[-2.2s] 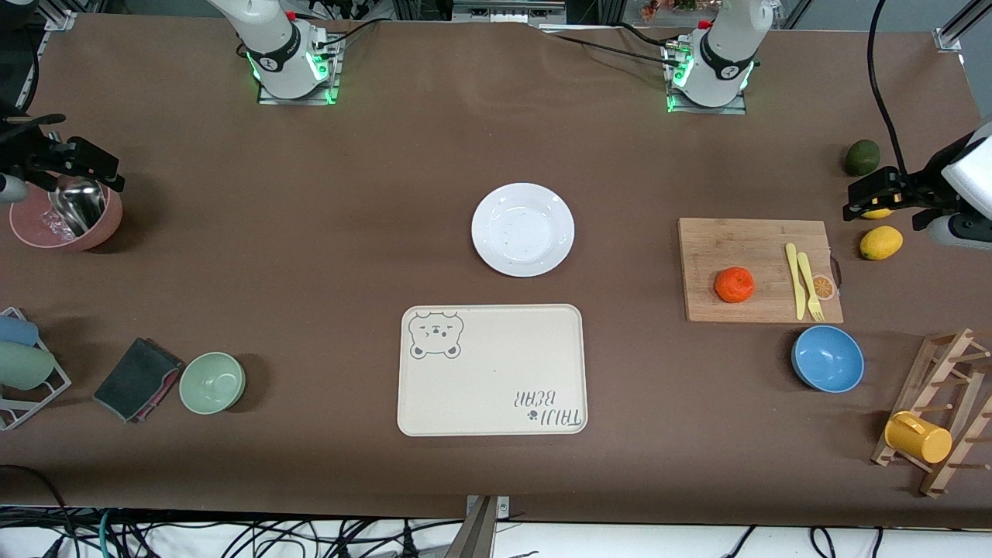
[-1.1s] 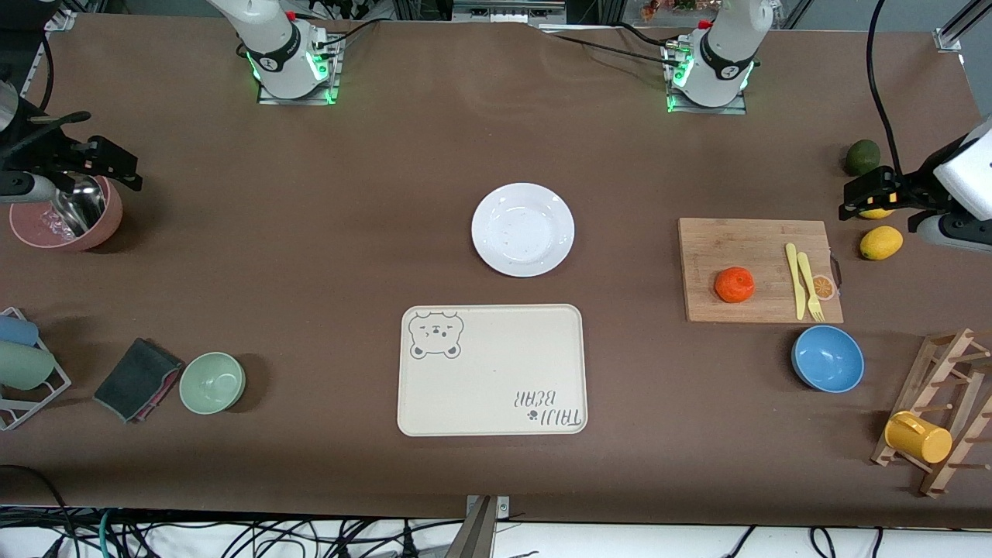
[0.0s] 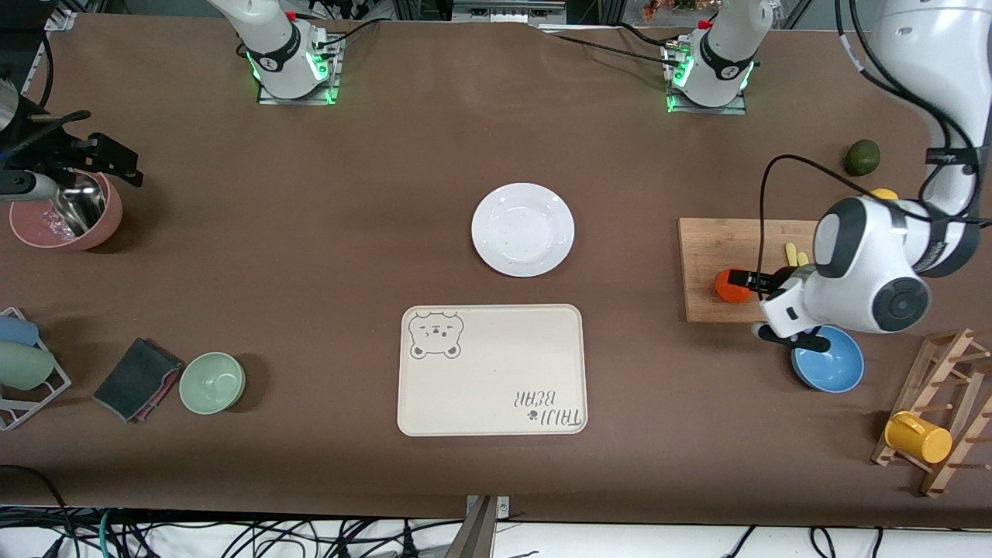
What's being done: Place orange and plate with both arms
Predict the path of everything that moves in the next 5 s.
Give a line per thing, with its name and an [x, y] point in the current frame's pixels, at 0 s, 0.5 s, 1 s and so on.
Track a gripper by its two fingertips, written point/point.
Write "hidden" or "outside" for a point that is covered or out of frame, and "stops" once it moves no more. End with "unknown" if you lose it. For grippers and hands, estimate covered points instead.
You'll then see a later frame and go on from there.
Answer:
orange: [735, 284] [735, 284] [735, 284] [726, 283] [670, 271] [598, 245] [544, 228] [524, 226] hidden [522, 236] [522, 236]
robot's left gripper: [733, 277]/[775, 287] [727, 278]/[767, 287] [721, 280]/[760, 289] [714, 284]/[745, 285] [661, 276]/[692, 276] [573, 241]/[604, 239] [517, 231]/[548, 224] [506, 234]/[535, 226] [502, 241]/[539, 228] [605, 279]/[644, 258] [702, 303]/[744, 293]
robot's right gripper: [76, 182]/[137, 181] [77, 182]/[137, 181] [77, 182]/[137, 181] [77, 182]/[137, 181] [77, 182]/[138, 181] [77, 182]/[138, 181] [77, 182]/[138, 181] [77, 182]/[138, 181] [77, 182]/[138, 181] [77, 182]/[138, 181] [110, 182]/[170, 176]

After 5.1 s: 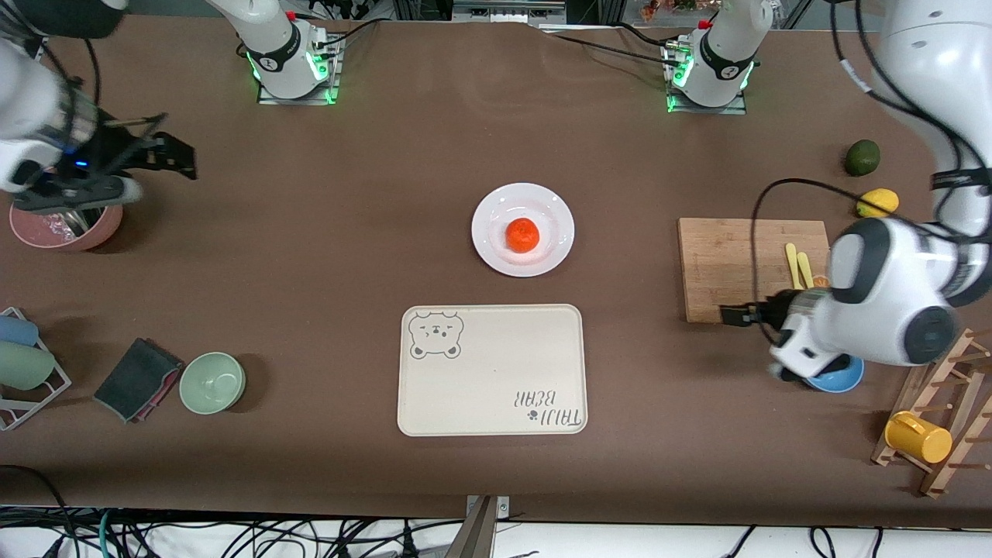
orange: [522, 236] [522, 236] [522, 236] [522, 236] [522, 236] [522, 236] [522, 236] [526, 235] [529, 246] [515, 300] [481, 363]
white plate: [522, 229] [522, 229] [522, 229] [522, 229] [522, 229] [522, 229] [522, 229] [526, 229] [529, 241] [514, 297] [481, 358]
robot's left gripper: [723, 309]/[766, 300] [806, 293]/[854, 285] [825, 276]/[877, 267] [837, 215]/[897, 212] [846, 194]/[908, 197] [850, 194]/[912, 197] [848, 193]/[911, 196] [842, 195]/[903, 198] stops
robot's right gripper: [134, 182]/[192, 174] [262, 198]/[307, 187] [353, 230]/[384, 228] [439, 248]/[462, 246] [466, 245]/[487, 236] [465, 244]/[487, 234] [472, 235]/[494, 225] [490, 230]/[495, 228] [492, 234]/[493, 234] [473, 288]/[474, 287] [444, 338]/[445, 339]

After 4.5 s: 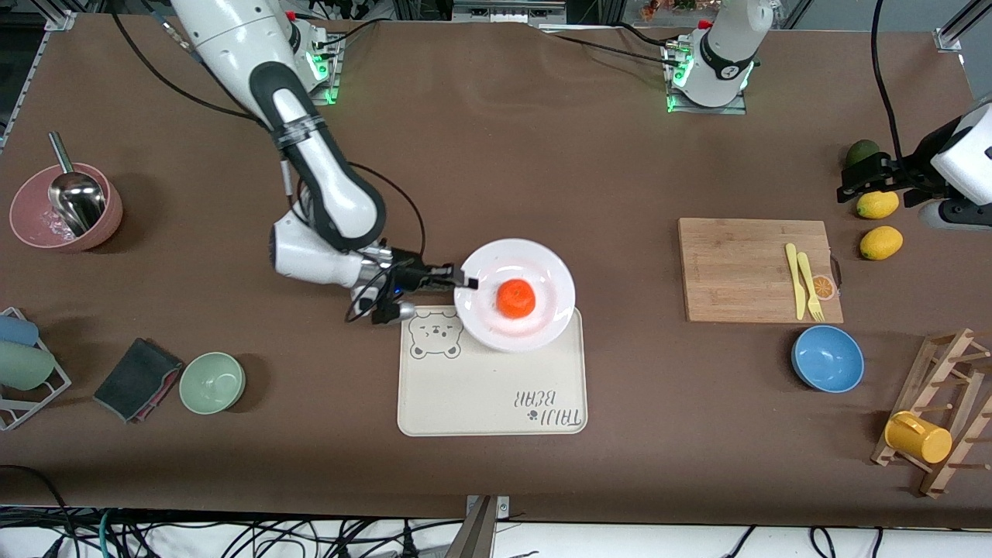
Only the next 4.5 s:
orange: [516, 298] [482, 361] [479, 380] stops
white plate: [515, 295] [482, 356] [479, 375] stops
robot's right gripper: [474, 285]/[475, 285] [445, 337]/[446, 338] [446, 352]/[447, 353] [450, 352]/[457, 355] [411, 340]/[437, 340] [332, 317]/[368, 306] [194, 277]/[243, 262] [69, 196]/[136, 181] [82, 202]/[143, 199] [75, 175]/[138, 175]

